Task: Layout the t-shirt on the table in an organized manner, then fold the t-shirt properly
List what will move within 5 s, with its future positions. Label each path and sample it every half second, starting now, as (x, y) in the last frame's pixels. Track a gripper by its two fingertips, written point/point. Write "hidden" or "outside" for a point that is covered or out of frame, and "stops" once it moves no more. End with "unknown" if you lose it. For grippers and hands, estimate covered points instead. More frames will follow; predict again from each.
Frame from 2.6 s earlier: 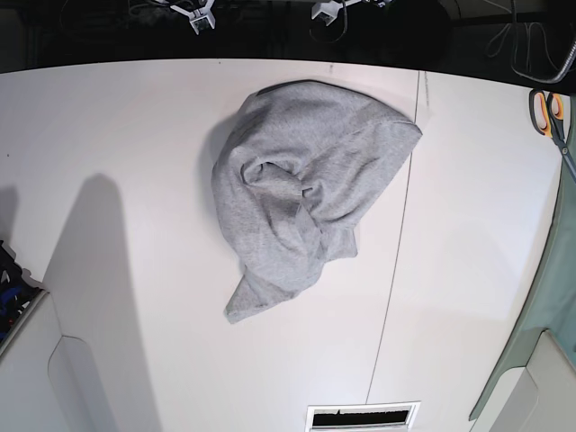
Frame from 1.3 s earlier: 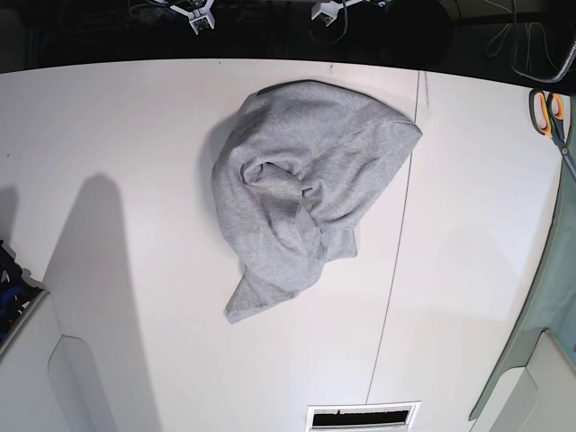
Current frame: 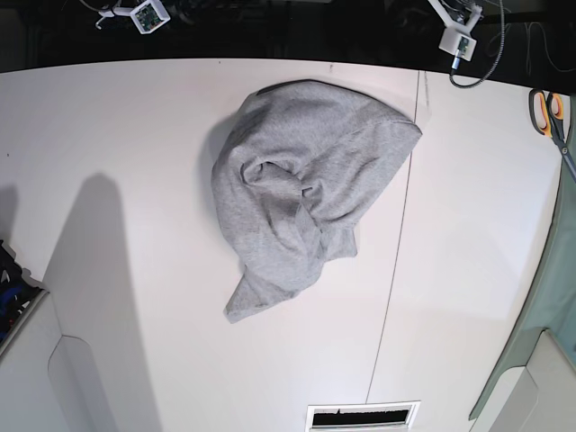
grey t-shirt: (301, 183) (301, 183) (304, 183) (318, 184) (327, 187) (314, 221) (295, 231) (269, 206) (248, 186) stops
robot's left gripper: (404, 35)/(387, 28) (458, 129)/(428, 114) (431, 177)/(403, 165) (397, 165)/(369, 151) (401, 161)/(399, 161) (454, 187)/(452, 187) (410, 165)/(408, 165) (400, 145)/(386, 138) (414, 215)/(395, 205) (404, 270)/(377, 258) (373, 269)/(347, 264)
robot's right gripper: (199, 8)/(188, 16) (167, 180)/(137, 190) (223, 240)/(198, 242) (275, 225)/(251, 227) (280, 232)/(278, 233) (181, 309)/(179, 310) (110, 223)/(108, 223) (77, 161)/(75, 161) (66, 161)/(47, 155) (57, 236)/(37, 227) (130, 217)/(110, 213)

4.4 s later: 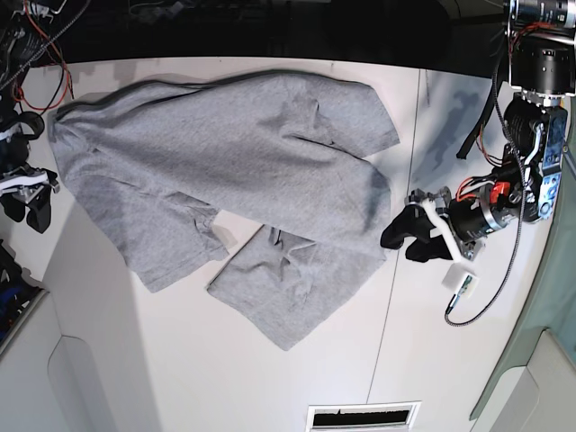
grey t-shirt: (248, 186) (248, 186) (259, 192) (258, 200) (254, 208) (252, 212) (252, 212) (251, 212) (244, 210) (229, 203) (229, 203)
robot's left gripper: (404, 255)/(378, 242) (382, 269)/(355, 264) (370, 266)/(368, 265) (415, 323)/(413, 323) (415, 302)/(393, 293) (422, 251)/(402, 239) (403, 180)/(383, 168) (386, 124)/(386, 124) (368, 41)/(368, 41) (363, 85)/(354, 74) (433, 243)/(406, 234)
robot's right gripper: (46, 232)/(26, 223) (126, 217)/(105, 212) (118, 214)/(117, 214) (72, 218)/(71, 218) (71, 211)/(69, 210) (93, 284)/(77, 280) (236, 279)/(211, 291) (207, 290)/(207, 290) (125, 318)/(124, 318) (138, 303)/(115, 296) (180, 255)/(156, 253)

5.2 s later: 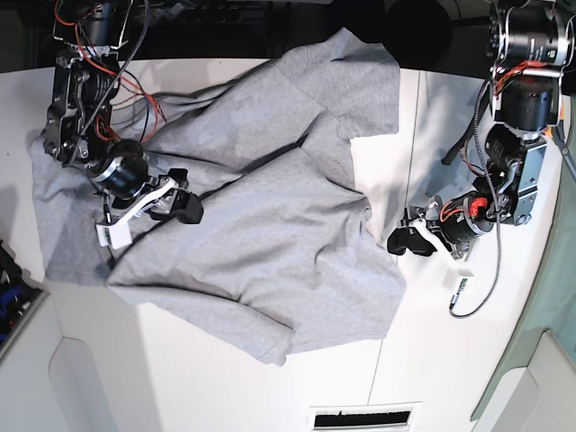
grey t-shirt: (229, 203) (229, 203) (247, 207) (265, 212) (275, 213) (275, 213) (275, 212) (275, 211) (251, 205) (209, 196) (209, 196)
robot's left gripper: (412, 252)/(387, 249) (365, 258)/(355, 258) (414, 304)/(413, 304) (486, 323)/(486, 323) (476, 297)/(458, 292) (465, 251)/(448, 245) (462, 241)/(445, 234) (457, 240)/(440, 233) (442, 251)/(427, 244) (419, 269)/(401, 257) (423, 262)/(422, 262)
robot's right gripper: (202, 224)/(178, 222) (215, 218)/(190, 216) (209, 213)/(183, 213) (209, 214)/(183, 213) (211, 210)/(186, 209) (210, 151)/(183, 154) (185, 102)/(159, 101) (225, 108)/(213, 109) (108, 128)/(106, 128) (58, 173)/(43, 171) (73, 189)/(73, 189)

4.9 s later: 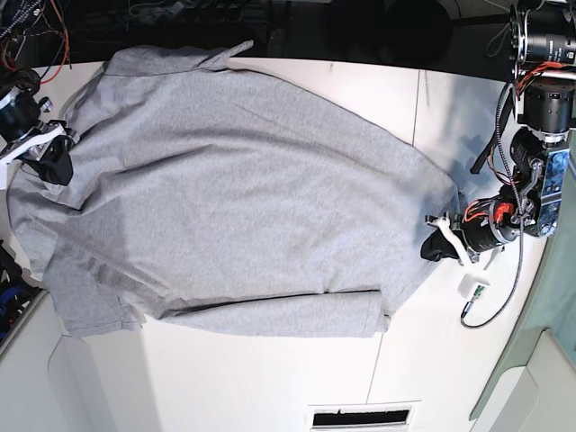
grey t-shirt: (209, 196) (211, 196) (235, 192) (244, 194) stops
robot's left gripper: (421, 257)/(420, 257) (432, 224)/(432, 224) (458, 164)/(457, 164) (429, 128)/(429, 128) (438, 215)/(438, 215) (419, 206)/(418, 206) (419, 206)/(419, 206) (439, 185)/(432, 180) (431, 162)/(415, 143) (480, 149)/(460, 135) (489, 115)/(468, 108)
robot's right gripper: (68, 187)/(62, 186) (109, 152)/(109, 152) (115, 198)/(115, 198) (140, 245)/(140, 245) (58, 248)/(58, 248) (50, 198)/(50, 198) (78, 287)/(78, 287) (51, 236)/(51, 236) (76, 104)/(58, 100) (118, 89)/(99, 89) (136, 86)/(117, 87)

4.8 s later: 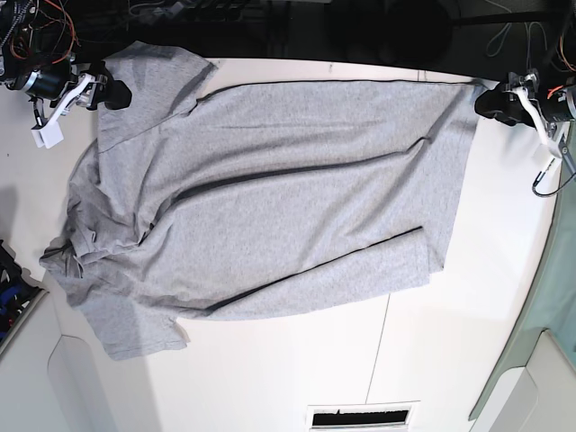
grey t-shirt: (245, 193) (245, 193) (245, 192) (243, 191) (241, 186) (240, 194) (239, 206) (239, 218) (238, 222) stops
robot's left gripper: (494, 120)/(474, 112) (482, 118)/(461, 110) (471, 104)/(462, 101) (481, 121)/(481, 120) (472, 110)/(471, 110) (485, 122)/(485, 122) (518, 144)/(517, 144) (510, 177)/(510, 176) (481, 197)/(480, 197) (480, 187)/(471, 185) (488, 177)/(471, 174)
robot's right gripper: (134, 87)/(115, 88) (137, 84)/(118, 85) (139, 81)/(120, 82) (107, 76)/(107, 76) (76, 83)/(75, 83) (75, 90)/(74, 90) (53, 102)/(52, 102) (54, 151)/(53, 152) (84, 209)/(83, 209) (69, 204)/(53, 198) (42, 165)/(22, 153)

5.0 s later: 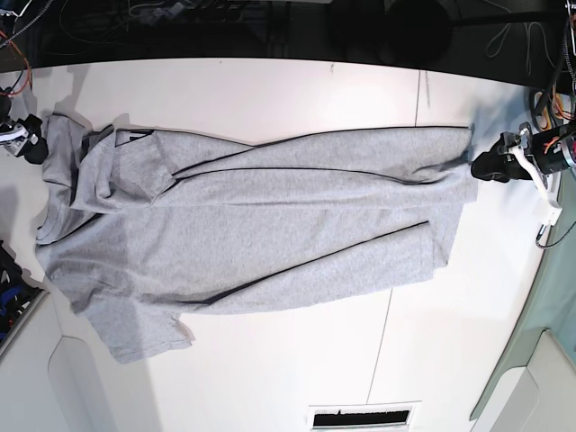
grey t-shirt: (236, 225) (231, 217) (227, 210) (219, 189) (214, 175) (213, 175) (213, 175) (213, 175) (213, 175) (229, 181) (233, 186)
robot's left gripper: (488, 177)/(471, 174) (464, 173)/(446, 172) (455, 157)/(454, 157) (465, 121)/(464, 120) (467, 115)/(458, 111) (473, 170)/(455, 155) (448, 188)/(429, 181) (432, 185)/(413, 179) (423, 185)/(422, 185) (436, 291)/(435, 291) (459, 295)/(440, 294)
robot's right gripper: (42, 165)/(22, 153) (73, 161)/(52, 148) (84, 147)/(82, 146) (50, 107)/(49, 106) (53, 101)/(43, 96) (24, 142)/(11, 136) (10, 190)/outside (14, 214)/(2, 206) (28, 218)/(15, 210) stops

